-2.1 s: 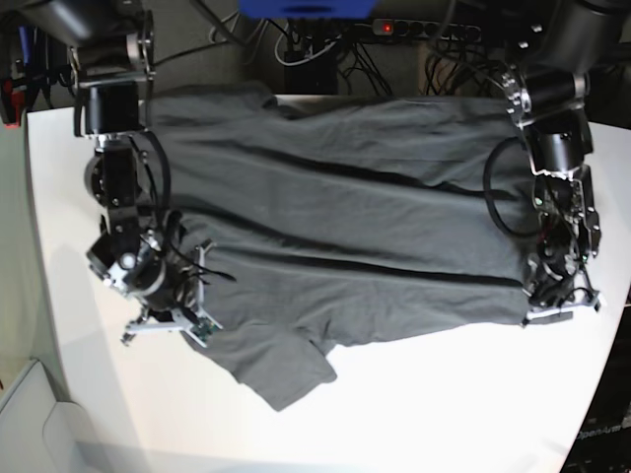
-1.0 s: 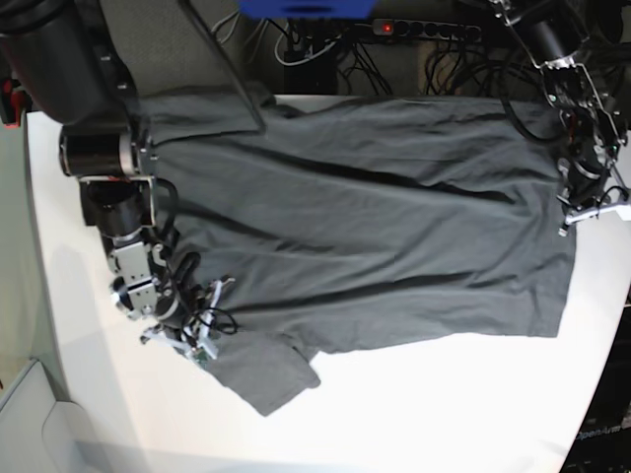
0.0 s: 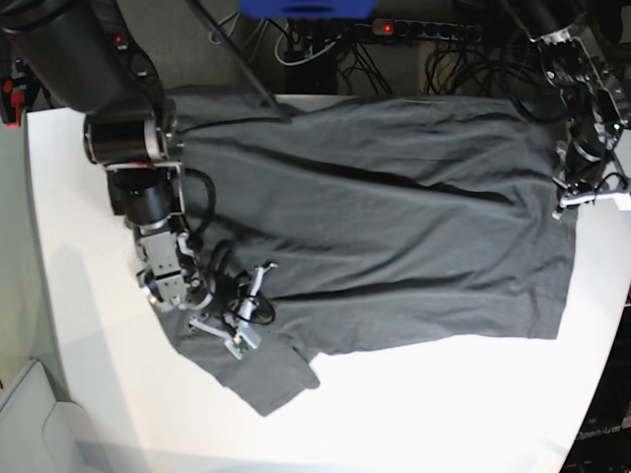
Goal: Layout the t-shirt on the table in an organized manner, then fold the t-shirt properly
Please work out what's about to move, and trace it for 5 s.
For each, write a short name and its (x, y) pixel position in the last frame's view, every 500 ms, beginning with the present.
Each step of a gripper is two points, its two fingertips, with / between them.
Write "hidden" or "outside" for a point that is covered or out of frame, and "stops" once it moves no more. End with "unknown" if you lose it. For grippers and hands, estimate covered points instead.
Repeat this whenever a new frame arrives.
dark grey t-shirt: (346, 229) (335, 232) (325, 235) stops
robot's left gripper: (567, 209)/(567, 209) (559, 192)/(559, 192) (556, 191)/(556, 191) (558, 199)/(558, 199) (557, 200)/(557, 200) (538, 190)/(537, 190) (539, 224)/(538, 224) (543, 209)/(542, 209) (543, 255)/(543, 255) (532, 278)/(531, 278) (535, 286)/(535, 286)
robot's right gripper: (269, 315)/(268, 315) (210, 325)/(209, 325) (160, 367)/(159, 367) (155, 322)/(154, 322) (132, 293)/(131, 294) (142, 220)/(141, 220) (124, 251)/(124, 251) (102, 252)/(101, 252) (139, 292)/(137, 293) (161, 319)/(160, 319) (171, 307)/(171, 307)

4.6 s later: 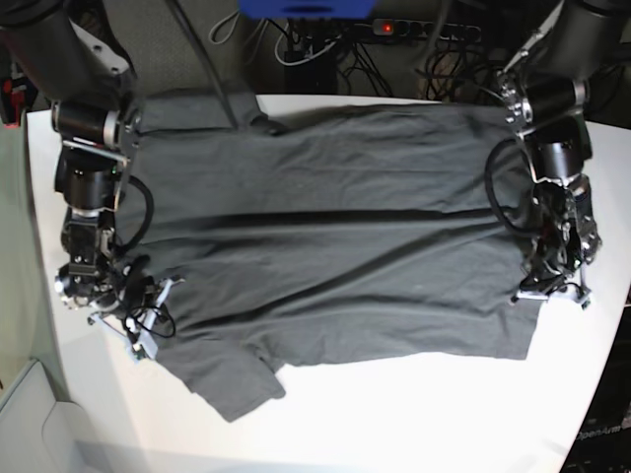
robot's left gripper: (533, 282)/(532, 283) (536, 288)/(535, 288) (542, 298)/(542, 299) (565, 320)/(564, 320) (570, 234)/(541, 253) (577, 184)/(548, 202) (578, 155)/(534, 178) (601, 125)/(558, 147) (588, 114)/(541, 125) (572, 119)/(528, 134) (579, 125)/(535, 141)
robot's right gripper: (166, 318)/(165, 319) (166, 309)/(165, 309) (137, 348)/(136, 348) (91, 322)/(90, 322) (93, 288)/(93, 288) (67, 269)/(50, 266) (100, 211)/(79, 212) (134, 148)/(105, 155) (134, 139)/(103, 149) stops

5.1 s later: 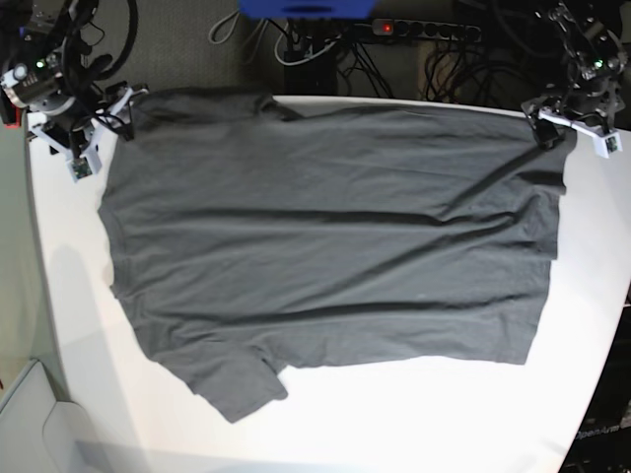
robot's left gripper: (579, 126)/(535, 142) (554, 143)/(539, 147) (547, 143)/(545, 143) (547, 143)/(545, 144) (547, 143)/(545, 144) (547, 143)/(545, 144) (546, 144)/(544, 145) (546, 144)/(544, 145) (542, 145)/(540, 145) (553, 176)/(551, 177) (550, 170)/(548, 171)
robot's right gripper: (130, 138)/(100, 148) (131, 134)/(100, 144) (131, 119)/(101, 130) (148, 104)/(119, 114) (159, 101)/(131, 110) (162, 96)/(134, 104) (148, 105)/(139, 107) (144, 110)/(142, 111) (148, 157)/(146, 158) (106, 189)/(104, 189) (93, 191)/(92, 192)

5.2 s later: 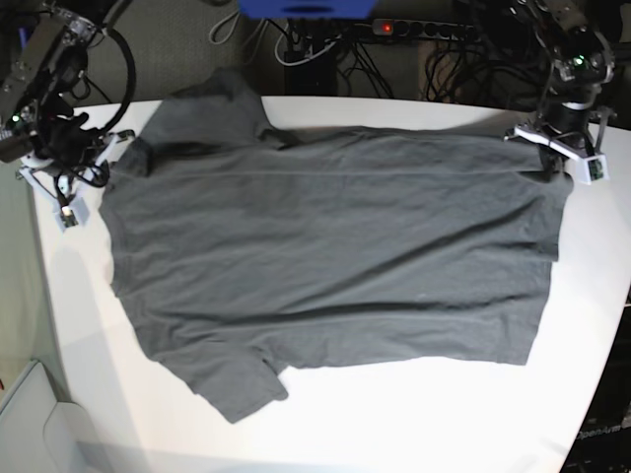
dark grey t-shirt: (320, 245) (320, 245) (320, 246) (320, 246) (321, 243) (317, 258) (317, 280) stops
robot's left gripper: (548, 169)/(546, 169) (548, 170)/(546, 171) (548, 168)/(546, 169) (547, 167)/(545, 168) (542, 167)/(540, 167) (547, 192)/(545, 192) (550, 214)/(548, 214) (554, 238)/(552, 239) (568, 244)/(566, 244) (564, 242)/(562, 242) (563, 247)/(561, 247)
robot's right gripper: (108, 173)/(106, 174) (154, 125)/(121, 133) (174, 117)/(143, 123) (193, 115)/(178, 119) (157, 139)/(155, 140) (136, 176)/(133, 177) (120, 216)/(118, 217) (145, 255)/(143, 256) (140, 256)/(138, 256) (142, 237)/(140, 238) (167, 254)/(164, 255)

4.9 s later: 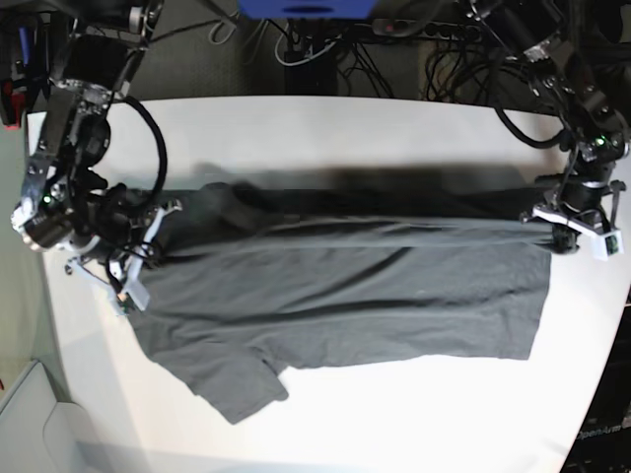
dark grey t-shirt: (319, 281) (319, 281) (320, 281) (320, 281) (320, 281) (320, 281) (320, 281) (320, 281) (321, 280) (318, 265) (317, 244)
robot's left gripper: (562, 243)/(560, 244) (565, 258)/(563, 259) (573, 238)/(539, 247) (587, 192)/(557, 205) (577, 216)/(545, 224) (561, 205)/(530, 214) (557, 211)/(533, 219) (547, 214)/(542, 215) (553, 213)/(550, 214) (560, 210)/(558, 211) (560, 183)/(558, 184)
robot's right gripper: (162, 258)/(160, 259) (166, 261)/(164, 262) (175, 241)/(150, 254) (163, 213)/(136, 228) (140, 205)/(112, 217) (131, 207)/(103, 218) (135, 209)/(107, 220) (136, 202)/(111, 209) (123, 210)/(121, 211) (102, 186)/(101, 187) (97, 160)/(96, 161)

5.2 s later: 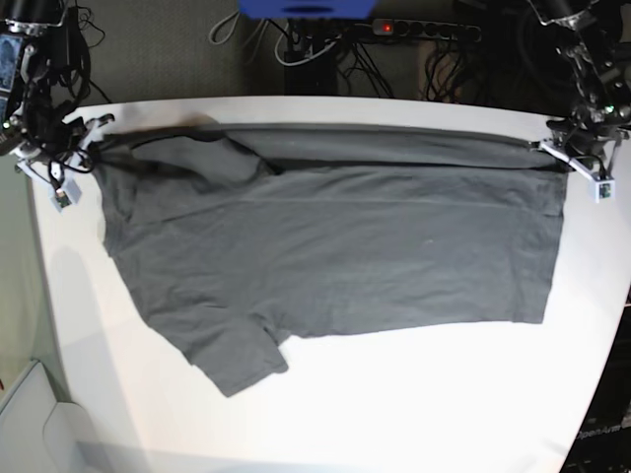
robot's left gripper: (563, 169)/(561, 170) (564, 156)/(562, 157) (590, 153)/(550, 154) (605, 147)/(566, 151) (607, 132)/(569, 138) (607, 132)/(569, 137) (608, 134)/(569, 140) (608, 138)/(569, 144) (607, 140)/(569, 147) (608, 147)/(569, 154) (608, 147)/(569, 153)
robot's right gripper: (98, 160)/(97, 161) (102, 142)/(100, 143) (93, 131)/(72, 138) (95, 144)/(70, 153) (128, 142)/(103, 152) (145, 140)/(122, 150) (150, 139)/(127, 148) (143, 154)/(140, 155) (136, 163)/(134, 164) (150, 146)/(122, 159) (151, 171)/(123, 182)

